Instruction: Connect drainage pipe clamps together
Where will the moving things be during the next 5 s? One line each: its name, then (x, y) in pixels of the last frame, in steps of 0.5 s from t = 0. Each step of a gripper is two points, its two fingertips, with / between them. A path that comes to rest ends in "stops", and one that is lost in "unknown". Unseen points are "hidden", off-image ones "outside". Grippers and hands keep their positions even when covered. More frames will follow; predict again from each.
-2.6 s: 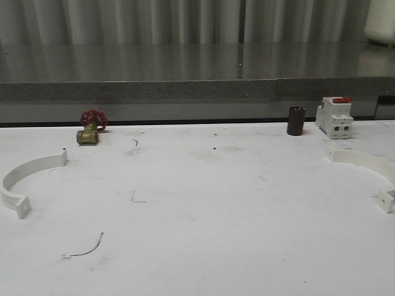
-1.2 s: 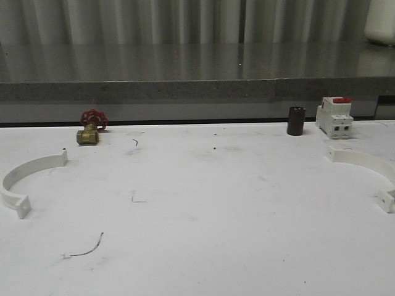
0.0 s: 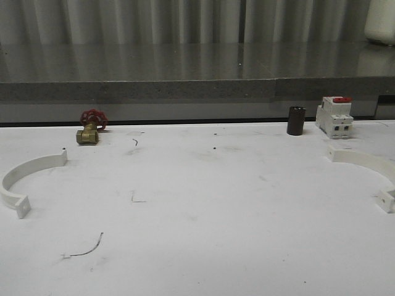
white half-ring pipe clamp: (30, 183) (30, 183) (30, 183) (30, 183) (30, 183) (30, 184) (53, 176) (97, 163) (183, 145) (197, 160) (202, 182)
robot's left gripper: outside outside outside/(18, 156) outside/(25, 182) outside/(24, 185) (5, 189)/(20, 190) (7, 191)/(18, 192) (78, 164)/(88, 165) (166, 153)/(177, 153) (173, 170)/(184, 169) (177, 191)/(188, 190)

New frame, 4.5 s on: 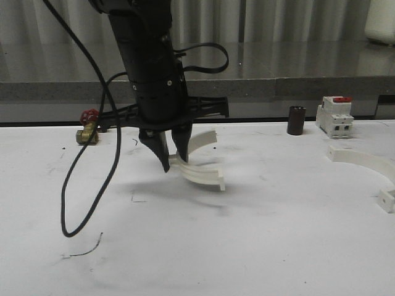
white half-ring pipe clamp: (197, 160) (202, 182) (203, 185) stops
robot's left gripper: (173, 170)/(184, 169) (177, 191)/(188, 190) (171, 191)/(195, 190) (171, 110)/(198, 112) (97, 11)/(118, 10) outside outside stops
robot's right gripper: outside outside outside outside outside outside outside outside outside (386, 144)/outside (393, 152)/outside

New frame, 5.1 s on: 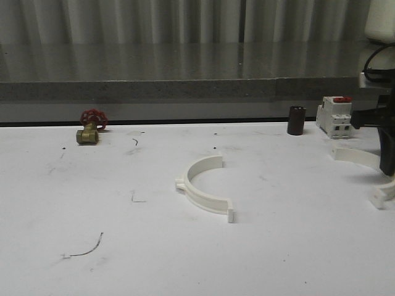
white half-ring pipe clamp: (371, 175) (372, 173) (332, 151) (277, 147) (256, 163) (253, 178) (250, 181) (249, 183) (250, 187) stops
robot's right gripper: outside outside (362, 119)/(378, 121) (285, 122)/(302, 123) (268, 138)/(284, 140) (263, 152)/(278, 153) (259, 153)/(274, 154) (259, 154)/(274, 156) (256, 160)/(278, 163) (263, 92)/(289, 95) outside

